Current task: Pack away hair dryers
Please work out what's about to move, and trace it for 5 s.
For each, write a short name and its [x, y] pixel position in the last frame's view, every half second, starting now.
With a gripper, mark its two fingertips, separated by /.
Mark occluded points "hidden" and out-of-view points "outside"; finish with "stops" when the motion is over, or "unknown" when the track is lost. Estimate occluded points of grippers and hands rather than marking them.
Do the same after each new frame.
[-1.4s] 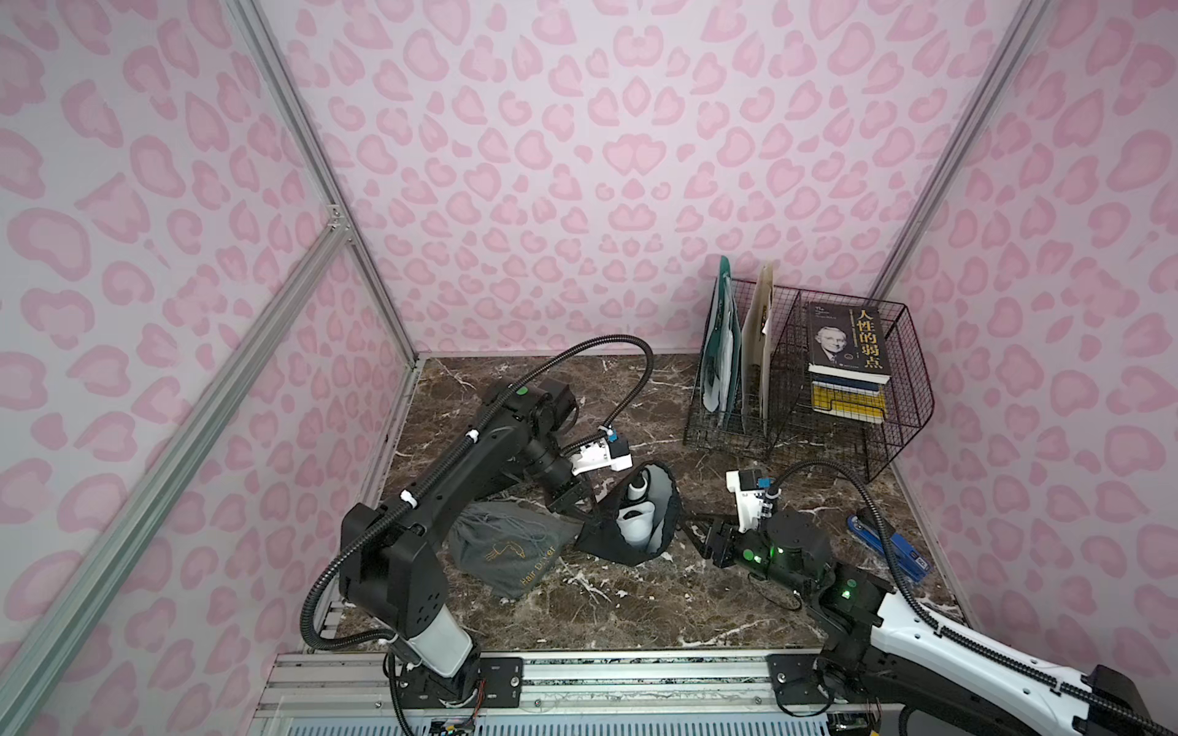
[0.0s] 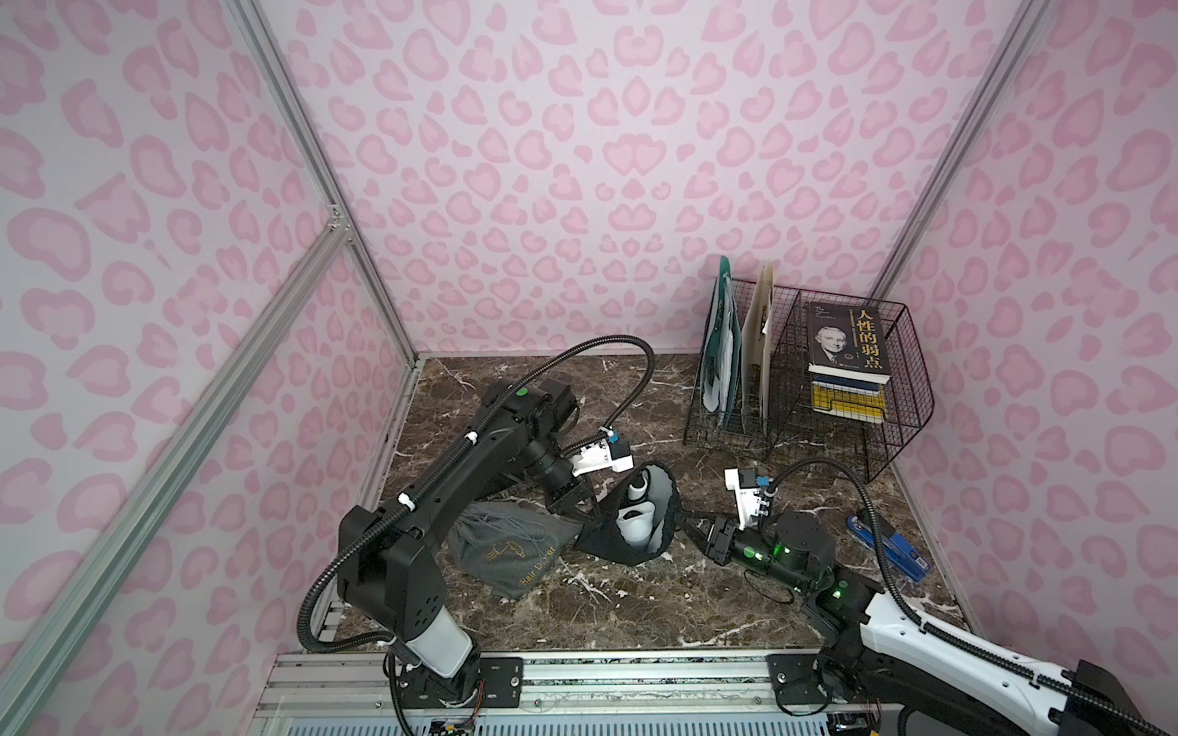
black drawstring pouch: [630, 517] [630, 517] [629, 512] [627, 504] [626, 503] [630, 496] [646, 488] [658, 491] [662, 490] [659, 492] [649, 493]
white hair dryer: [635, 513] [635, 513] [633, 507] [627, 498] [626, 496] [630, 490] [646, 486] hidden hidden hidden hidden
robot's left gripper: [600, 523]/[600, 524] [599, 522]/[599, 523] [594, 501]/[595, 502] [581, 480]/[581, 481] [576, 448]/[577, 450] [573, 429]/[574, 431] [553, 432]/[553, 434] [525, 440]/[526, 441] [511, 436]/[512, 437] [507, 442]/[507, 443] [513, 428]/[514, 429]
robot's right gripper: [675, 517]/[680, 516] [686, 512]/[686, 512] [688, 490]/[689, 490] [688, 485]/[689, 485] [708, 480]/[709, 480] [740, 466]/[741, 466] [788, 450]/[788, 450] [820, 450]/[821, 450] [838, 454]/[839, 455] [838, 455]/[840, 456] [792, 438]/[793, 438]

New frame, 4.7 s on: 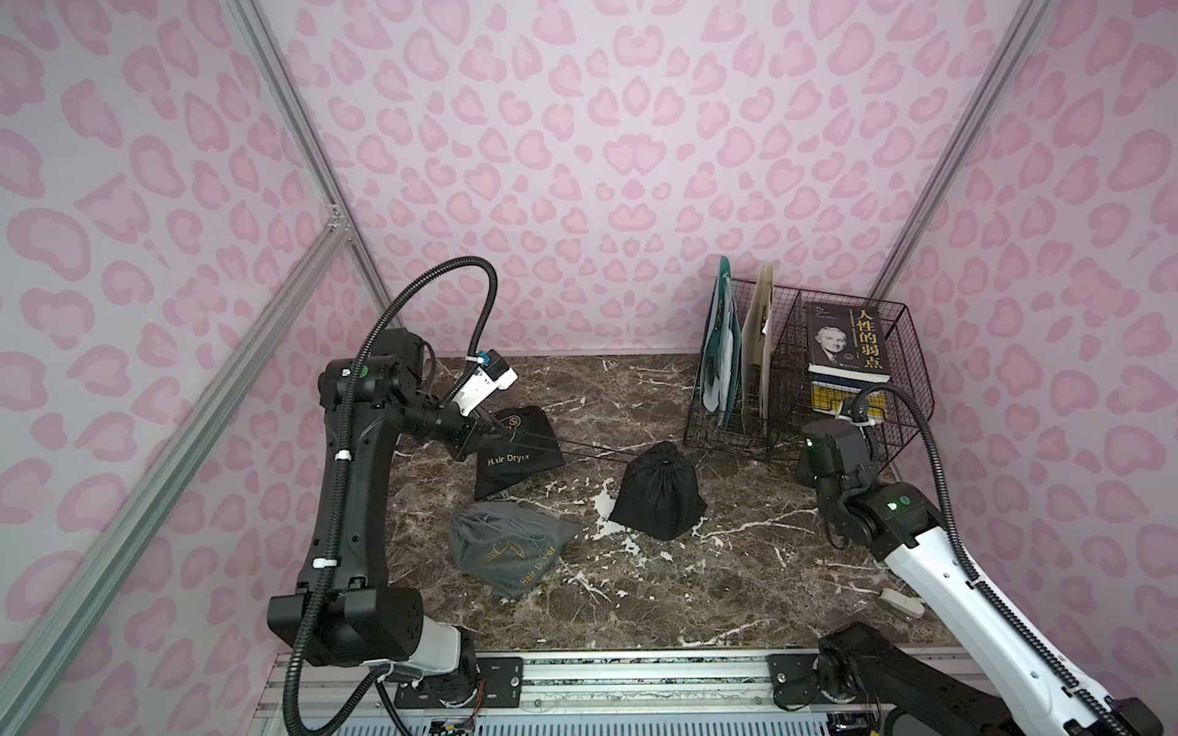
black drawstring pouch: [657, 493] [639, 494] [618, 495] stops
robot's left gripper: [508, 436]/[509, 437] [520, 418]/[521, 419] [529, 433]/[530, 434] [520, 436]/[536, 456] [509, 395]/[526, 428] [499, 379]/[527, 410] [484, 426]/[530, 450] [468, 491]/[515, 499] [469, 471]/[514, 475] [466, 460]/[510, 460] [470, 450]/[514, 451]
robot's right gripper: [829, 451]/[830, 451] [736, 425]/[737, 425] [641, 440]/[641, 440] [598, 445]/[611, 441] [595, 425]/[616, 416] [605, 406]/[634, 390] [627, 434]/[664, 412] [731, 465]/[777, 460] [815, 469]/[864, 486] [790, 453]/[838, 462] [785, 443]/[834, 451]

